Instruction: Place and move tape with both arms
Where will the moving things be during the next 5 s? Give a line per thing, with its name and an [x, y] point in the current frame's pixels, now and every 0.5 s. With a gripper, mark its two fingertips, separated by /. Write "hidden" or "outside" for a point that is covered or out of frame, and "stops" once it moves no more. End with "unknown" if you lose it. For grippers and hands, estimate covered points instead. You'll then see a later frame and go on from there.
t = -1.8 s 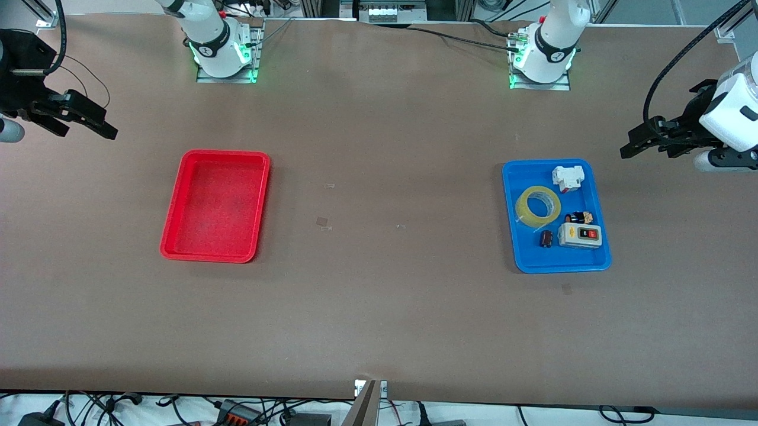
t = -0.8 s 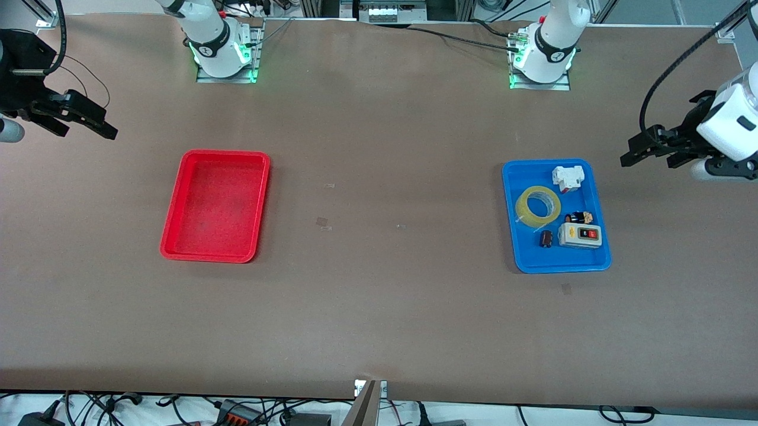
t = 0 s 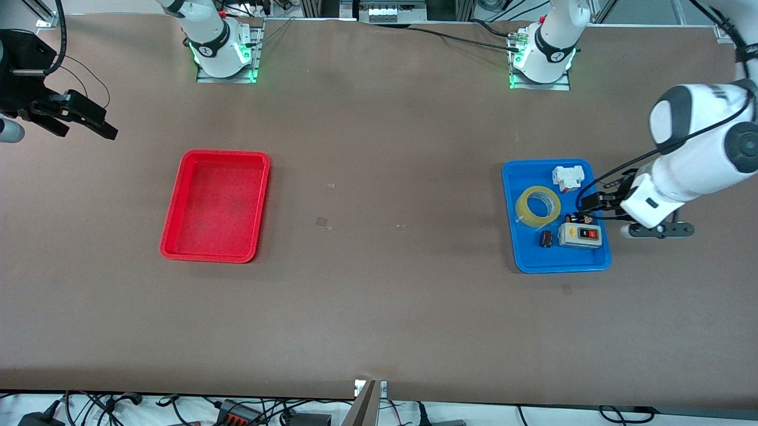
yellow tape roll: [538, 207] [538, 207] [538, 207] [537, 207] [535, 205] [534, 202] [533, 183] [466, 178] [412, 179] [393, 183] [385, 186]
robot's left gripper: [583, 211]/[619, 210] [553, 212]/[585, 212] [537, 206]/[567, 207] [534, 201]/[563, 203] [546, 203]/[555, 204] [548, 202]/[555, 203] [549, 183]/[557, 185] [479, 175]/[486, 176] [424, 177]/[432, 178] [396, 183]/[405, 183] [390, 189]/[421, 188]

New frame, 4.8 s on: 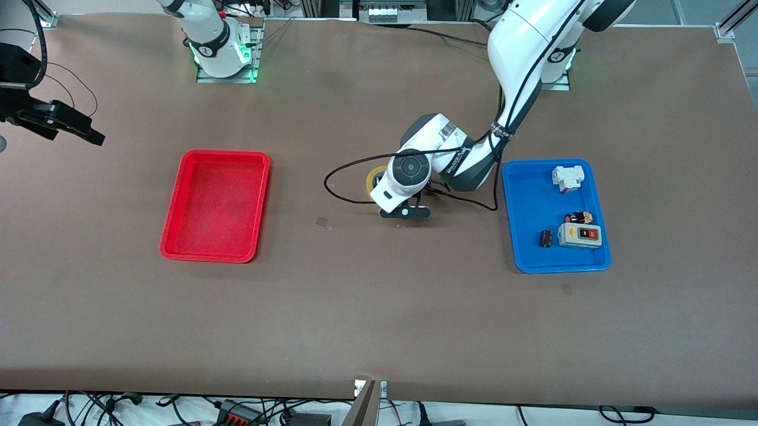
yellow tape roll: [385, 186] [385, 186] [385, 186] [385, 186] [385, 186] [385, 186] [385, 186] [381, 187] [371, 190] [362, 192] [320, 198]
robot's left gripper: [388, 185]/[411, 185] [426, 186]/[461, 183] [521, 177]/[561, 175] [605, 171]/[650, 169] [658, 161]/[703, 159] [633, 162]/[676, 161] [613, 150]/[658, 152] [612, 148]/[658, 150] [631, 144]/[680, 145] [647, 144]/[694, 144] [648, 141]/[697, 139]
robot's right gripper: [49, 129]/[95, 137] [52, 130]/[100, 135] [98, 132]/[146, 134] [208, 163]/[251, 160] [311, 179]/[349, 178] [351, 185]/[383, 183] [354, 184]/[384, 182] [355, 188]/[385, 187] [365, 191]/[374, 190] [363, 189]/[371, 189] [295, 198]/[305, 199]

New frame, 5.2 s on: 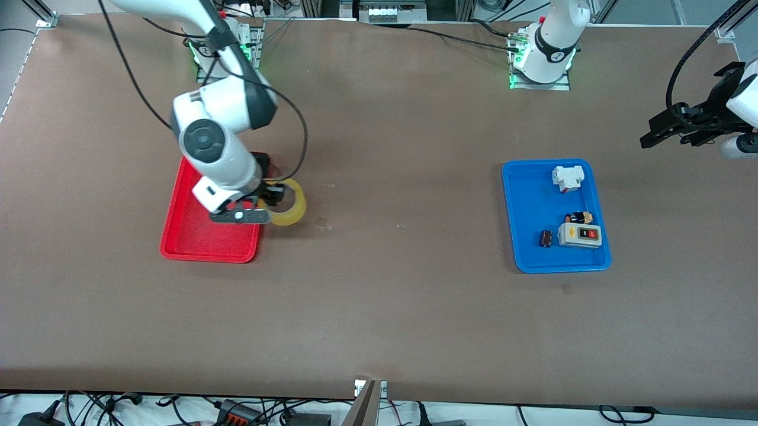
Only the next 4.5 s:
yellow tape roll: [283, 201] [232, 198] [226, 203] stops
robot's left gripper: [649, 141]/[698, 139] [649, 141]/[698, 139] [646, 144]/[695, 142] [646, 144]/[694, 142] [645, 144]/[694, 143] [644, 144]/[692, 143] [632, 143]/[678, 142] stops
robot's right gripper: [260, 201]/[269, 202] [208, 199]/[217, 199] [199, 206]/[208, 205] [202, 206]/[211, 205] [175, 215]/[206, 211] [123, 197]/[162, 197] [112, 149]/[158, 152] [86, 109]/[135, 114] [60, 99]/[112, 106] [48, 104]/[99, 112]

